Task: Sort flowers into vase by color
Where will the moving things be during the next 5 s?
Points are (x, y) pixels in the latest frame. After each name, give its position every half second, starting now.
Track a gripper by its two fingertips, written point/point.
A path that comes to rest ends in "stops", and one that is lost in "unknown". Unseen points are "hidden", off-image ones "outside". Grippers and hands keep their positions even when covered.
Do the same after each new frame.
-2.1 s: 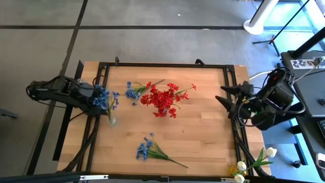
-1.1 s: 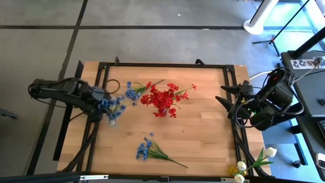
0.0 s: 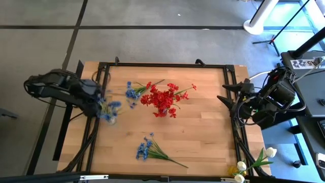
blue flower bunch: (139, 91) (139, 91) (139, 91) (139, 91) (139, 91) (139, 91) (139, 91) (138, 90) (135, 88) (132, 86) (134, 57)
robot's left gripper: (101, 103)/(102, 108) (97, 117)/(97, 117) (97, 110)/(97, 110) (109, 66)/(109, 66) (131, 51)/(131, 51) (135, 67)/(140, 67) (135, 78)/(140, 75) (140, 93)/(142, 88) (137, 91)/(137, 86) (136, 87)/(136, 87) (134, 61)/(134, 61)
robot's right gripper: (217, 96)/(222, 86) (217, 96)/(222, 86) (217, 96)/(222, 86) (217, 94)/(223, 85) (221, 88)/(226, 79) (225, 83)/(229, 75) (228, 79)/(232, 71) (229, 76)/(234, 68) (231, 74)/(236, 67) stops

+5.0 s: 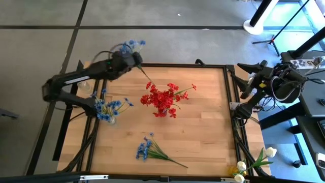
blue flower bunch: (110, 108) (110, 108) (110, 108) (110, 108) (111, 109) (110, 108) (110, 108) (110, 107) (109, 106) (107, 103) (107, 102)
blue flower bunch: (134, 57) (116, 70) (99, 84) (90, 99) (115, 123) (104, 136) (105, 135) (109, 130) (114, 125) (114, 118) (113, 113)
robot's left gripper: (134, 61)/(134, 61) (120, 52)/(120, 52) (94, 73)/(94, 73) (100, 102)/(100, 102) (119, 124)/(119, 124) (104, 143)/(104, 143) (104, 131)/(104, 131) (110, 127)/(110, 127) (114, 122)/(114, 122) (115, 115)/(115, 115) (115, 111)/(115, 111)
robot's right gripper: (230, 75)/(236, 65) (215, 81)/(224, 71) (197, 82)/(206, 74) (199, 78)/(209, 71) (201, 75)/(212, 68) (200, 77)/(211, 69) (199, 78)/(209, 71) (198, 80)/(208, 72) (198, 80)/(208, 72) (198, 81)/(207, 73) (196, 83)/(205, 75)

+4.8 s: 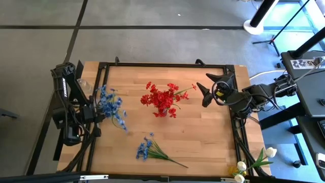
blue flower bunch: (113, 113) (113, 113) (113, 111) (113, 109) (113, 106) stops
blue flower bunch: (154, 151) (154, 151) (154, 151) (154, 151) (154, 151) (154, 151) (154, 151) (154, 151) (151, 146) (146, 145) (138, 123)
robot's left gripper: (115, 112)/(115, 112) (114, 112)/(114, 112) (116, 112)/(116, 112) (111, 108)/(112, 111) (107, 109)/(108, 114) (101, 111)/(101, 114) (101, 109)/(99, 112) (107, 92)/(107, 96) (113, 90)/(113, 92) (114, 99)/(113, 103) (112, 110)/(108, 117)
robot's right gripper: (197, 82)/(206, 74) (197, 84)/(205, 76) (196, 86)/(204, 78) (194, 91)/(201, 82) (188, 100)/(195, 90) (178, 126)/(181, 115) (172, 149)/(173, 137) (163, 167)/(163, 156) (156, 156)/(157, 145) (152, 146)/(153, 144) (141, 137)/(141, 136)

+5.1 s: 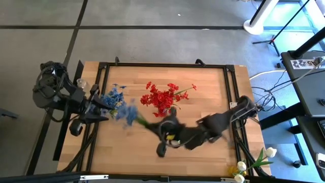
blue flower bunch: (136, 118) (129, 105) (128, 110) (126, 110) (112, 109) (100, 111) (105, 111) (102, 109) (99, 107) (94, 106) (89, 106)
robot's left gripper: (113, 110)/(109, 119) (134, 112)/(132, 121) (140, 111)/(139, 120) (143, 115)/(142, 119) (116, 107)/(116, 107) (106, 116)/(106, 116) (120, 123)/(120, 123) (110, 103)/(110, 103) (103, 107)/(103, 107) (98, 100)/(98, 100) (88, 112)/(88, 113)
robot's right gripper: (145, 127)/(145, 127) (140, 111)/(141, 111) (139, 122)/(139, 122) (140, 123)/(140, 120) (150, 130)/(151, 120) (161, 126)/(163, 116) (161, 122)/(164, 112) (164, 126)/(167, 117) (163, 122)/(168, 114) (161, 124)/(165, 117) (158, 124)/(163, 117)

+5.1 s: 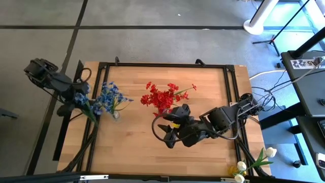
blue flower bunch: (87, 106) (88, 96) (86, 100) (96, 97) (107, 94) (118, 82) (129, 66) (131, 62) (126, 67) (117, 67) (108, 63)
robot's left gripper: (89, 111)/(89, 111) (94, 97)/(94, 97) (90, 105)/(90, 105) (108, 104)/(108, 104) (121, 102)/(121, 102) (120, 97)/(120, 99) (89, 70)/(87, 75) (121, 77)/(119, 85) (131, 74)/(128, 83) (137, 75)/(136, 81) (118, 72)/(118, 72)
robot's right gripper: (158, 124)/(163, 117) (158, 126)/(162, 119) (154, 128)/(157, 120) (127, 113)/(130, 104) (122, 104)/(125, 96) (122, 102)/(122, 102) (129, 91)/(129, 91) (131, 76)/(132, 76) (128, 85)/(128, 84) (127, 87)/(127, 86) (130, 104)/(133, 94)

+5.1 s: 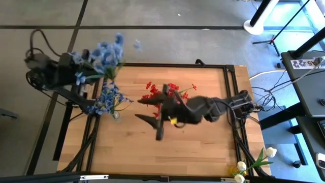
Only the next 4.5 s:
blue flower bunch: (106, 63) (103, 91) (111, 124) (117, 113) (112, 103) (113, 104) (113, 104) (114, 109) (110, 121) (104, 124)
robot's left gripper: (111, 71)/(111, 72) (106, 94)/(106, 94) (113, 123)/(113, 123) (117, 115)/(117, 115) (114, 107)/(114, 107) (115, 108)/(115, 108) (114, 106)/(114, 106) (114, 106)/(114, 106) (109, 130)/(109, 130) (104, 117)/(104, 117)
robot's right gripper: (133, 111)/(136, 99) (147, 108)/(154, 98) (149, 94)/(158, 85) (150, 90)/(159, 82) (148, 95)/(156, 87) (148, 98)/(156, 90) (148, 98)/(156, 90) (148, 98)/(156, 90) (149, 99)/(157, 90) (150, 104)/(157, 95)

